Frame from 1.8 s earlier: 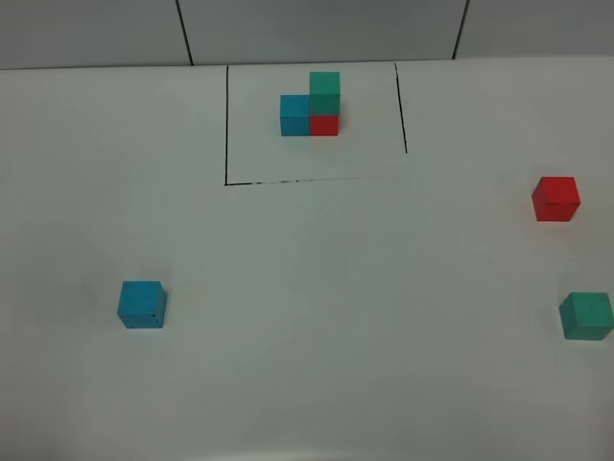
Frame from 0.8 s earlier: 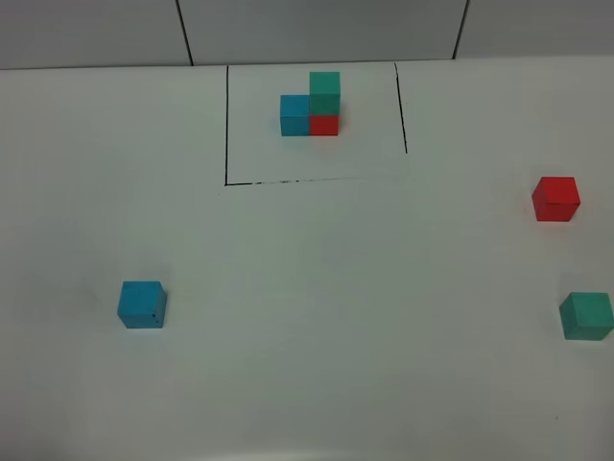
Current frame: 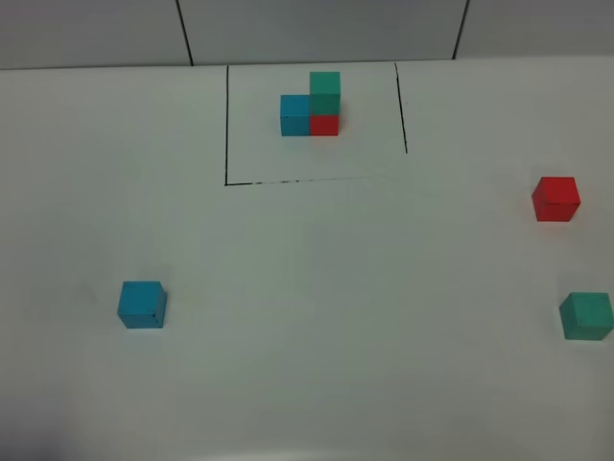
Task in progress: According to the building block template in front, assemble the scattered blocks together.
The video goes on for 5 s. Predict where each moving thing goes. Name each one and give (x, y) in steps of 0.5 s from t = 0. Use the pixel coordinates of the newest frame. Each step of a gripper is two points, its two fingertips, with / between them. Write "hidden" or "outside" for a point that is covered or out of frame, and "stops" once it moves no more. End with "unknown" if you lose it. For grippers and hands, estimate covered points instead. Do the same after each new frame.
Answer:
blue cube: (142, 304) (142, 304) (142, 304) (142, 304) (142, 304) (137, 293) (186, 268) (257, 240) (288, 239) (305, 247) (308, 249)
left gripper: outside (2, 355)/(5, 343) (42, 334)/(78, 327) (83, 313)/(151, 310) (101, 317)/(173, 315) (109, 304)/(159, 309) (170, 272)/(198, 290) (252, 237)/(259, 269) (286, 234)/(286, 270) (301, 243)/(300, 279) (304, 245)/(303, 281)

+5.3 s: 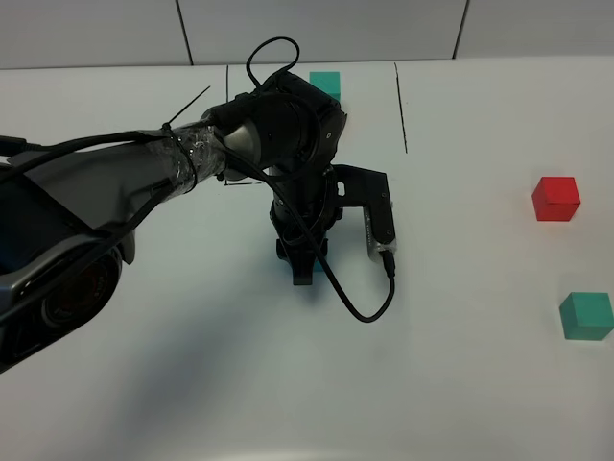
left gripper: (304, 245)/(303, 281) (308, 227)/(312, 265) (299, 190)/(318, 203) (183, 119)/(218, 134) (46, 115)/(90, 137) outside outside outside outside outside outside

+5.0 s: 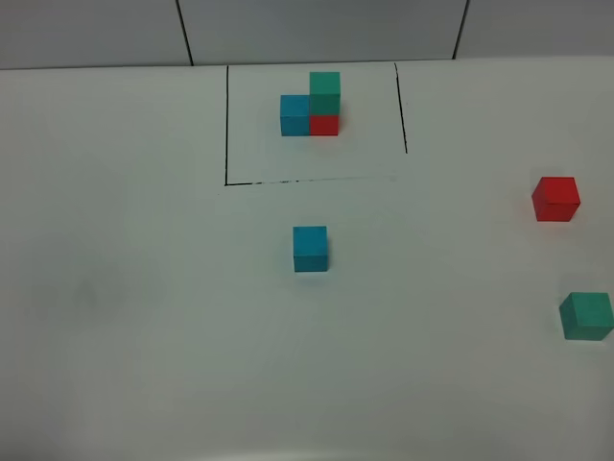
right gripper: outside outside outside outside outside outside outside outside outside (590, 212)/(612, 214) (538, 181)/(612, 182)

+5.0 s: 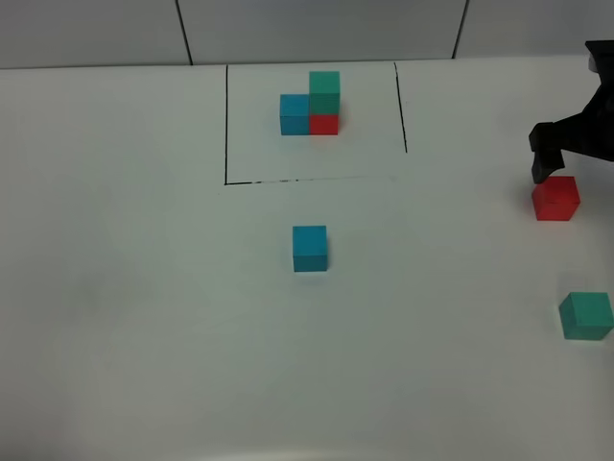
red cube: (555, 199) (555, 199) (574, 205) (523, 197) (430, 237) (378, 239) (355, 245) (349, 249) stops
right gripper: (538, 181)/(612, 182) (536, 201)/(610, 202) (555, 209)/(599, 206) (511, 208)/(538, 187) (433, 263)/(431, 229) (383, 264)/(380, 229) (358, 268)/(357, 234) (353, 275)/(352, 239) (351, 277)/(350, 240) (353, 278)/(349, 240) (372, 276)/(363, 243)

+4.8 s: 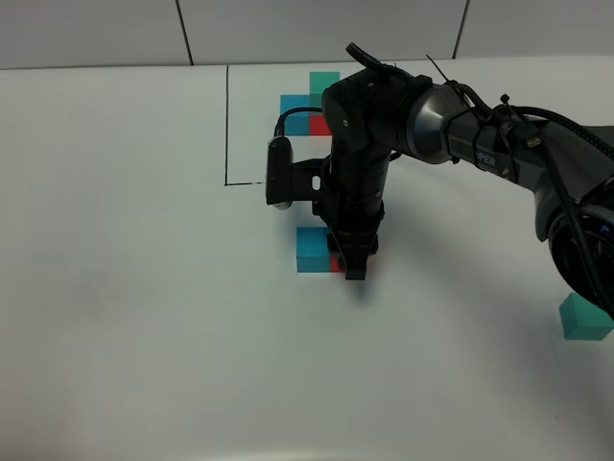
green cube: (586, 316) (586, 316) (586, 316) (586, 316) (586, 316) (590, 316) (535, 288) (444, 244) (390, 224) (357, 218) (347, 231)
right gripper: (355, 278)/(349, 239) (398, 274)/(383, 249) (441, 270)/(417, 260) (525, 305)/(550, 295) (557, 322)/(612, 316) (565, 322)/(612, 319) (523, 304)/(550, 289) (447, 273)/(451, 241) (396, 256)/(394, 218) (361, 247)/(360, 210) (350, 257)/(350, 221)

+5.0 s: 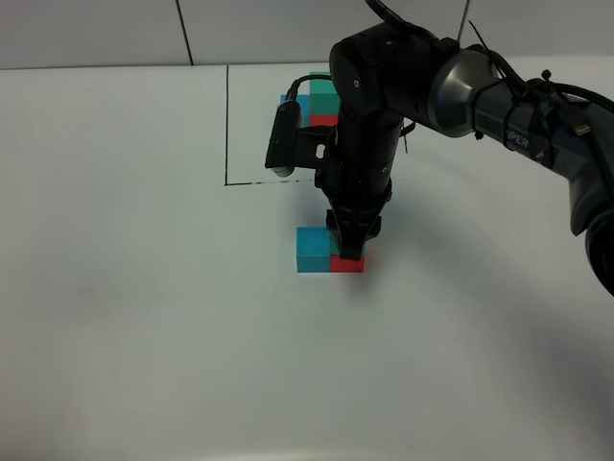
right gripper: (350, 257)/(350, 221) (350, 258)/(349, 222) (349, 260)/(349, 223) (349, 260)/(349, 223) (363, 257)/(359, 227) (392, 249)/(380, 236) (421, 242)/(401, 245) (471, 223)/(525, 198) (514, 139)/(579, 124) (583, 121)/(608, 113) outside

